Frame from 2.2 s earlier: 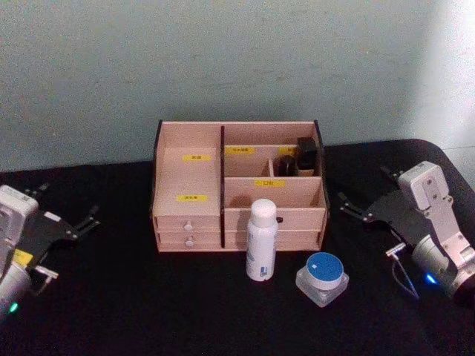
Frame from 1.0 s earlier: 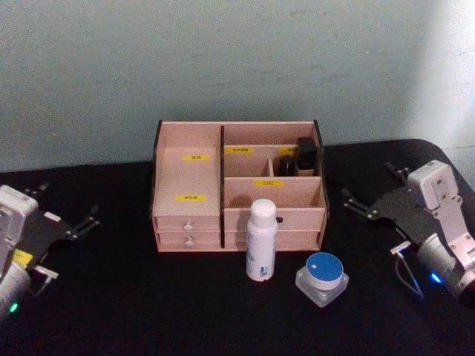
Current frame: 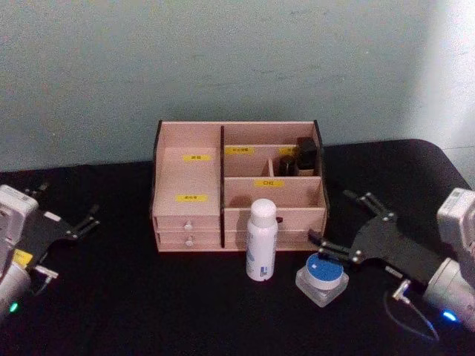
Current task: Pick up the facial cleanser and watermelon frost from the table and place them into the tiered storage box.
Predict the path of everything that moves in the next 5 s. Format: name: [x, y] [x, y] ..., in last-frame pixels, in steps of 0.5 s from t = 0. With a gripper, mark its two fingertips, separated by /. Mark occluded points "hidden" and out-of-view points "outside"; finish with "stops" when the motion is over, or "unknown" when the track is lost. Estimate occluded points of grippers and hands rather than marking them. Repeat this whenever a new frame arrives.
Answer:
white spray bottle: [261, 240] [261, 240] [261, 240] [261, 240] [261, 240] [261, 240] [261, 240] [261, 240] [263, 238] [261, 237] [264, 176]
robot's right gripper: [312, 233]/[345, 196] [276, 248]/[305, 211] [261, 249]/[288, 214] [252, 243]/[280, 210] [246, 245]/[274, 212] [244, 245]/[272, 214] [244, 245]/[272, 214] [246, 243]/[270, 216] [249, 238]/[266, 220] [248, 237]/[263, 218] [251, 172]/[268, 156]

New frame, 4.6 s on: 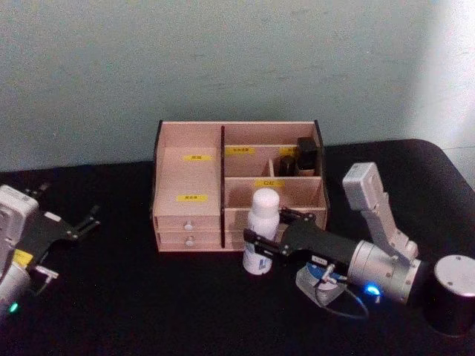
white spray bottle: [261, 231] [264, 162] [260, 133] [260, 134] [259, 139] [258, 149] [257, 154] stops
robot's right gripper: [248, 231]/[264, 212] [251, 158]/[270, 142] [247, 130]/[268, 116] [246, 130]/[267, 117] [245, 137]/[266, 124] [244, 150]/[264, 137] [243, 154]/[262, 141] [242, 155]/[264, 140] [237, 159]/[270, 137] [241, 152]/[275, 129] [259, 164]/[292, 136]

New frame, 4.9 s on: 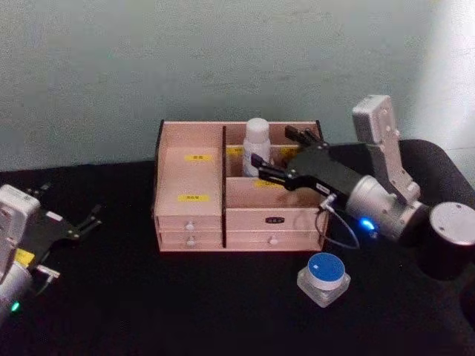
robot's right gripper: [254, 158]/[287, 131] [282, 198]/[312, 166] [297, 240]/[326, 208] [311, 264]/[339, 232] [314, 277]/[340, 244] [313, 281]/[340, 249] [310, 282]/[336, 251] stops

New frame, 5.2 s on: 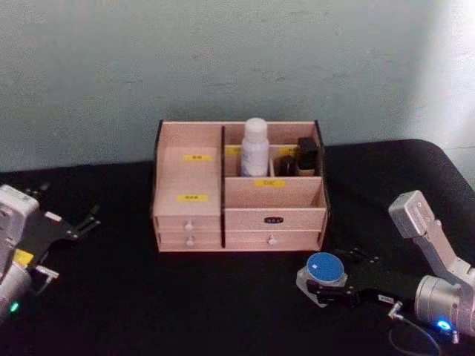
clear jar with blue lid: [323, 279] [323, 279] [323, 279] [308, 264] [293, 249] [278, 234] [251, 209] [224, 198] [206, 187] [197, 181] [195, 178]
robot's right gripper: [310, 284]/[337, 254] [312, 280]/[333, 257] [313, 279]/[332, 257] [310, 276]/[328, 253] [294, 264]/[311, 239] [269, 237]/[285, 211] [241, 211]/[258, 185] [213, 200]/[230, 174] [193, 189]/[211, 165] [185, 182]/[203, 159] [185, 179]/[203, 158]

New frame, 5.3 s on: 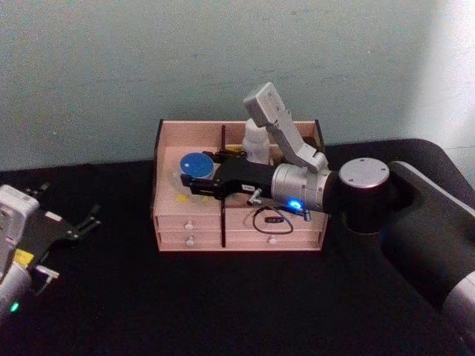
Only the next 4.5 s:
robot's right gripper: [185, 177]/[204, 157] [185, 178]/[204, 157] [182, 182]/[208, 154] [188, 175]/[214, 144] [235, 208]/[257, 170] [329, 188]/[363, 160] [369, 175]/[413, 156] [353, 193]/[395, 174] stops

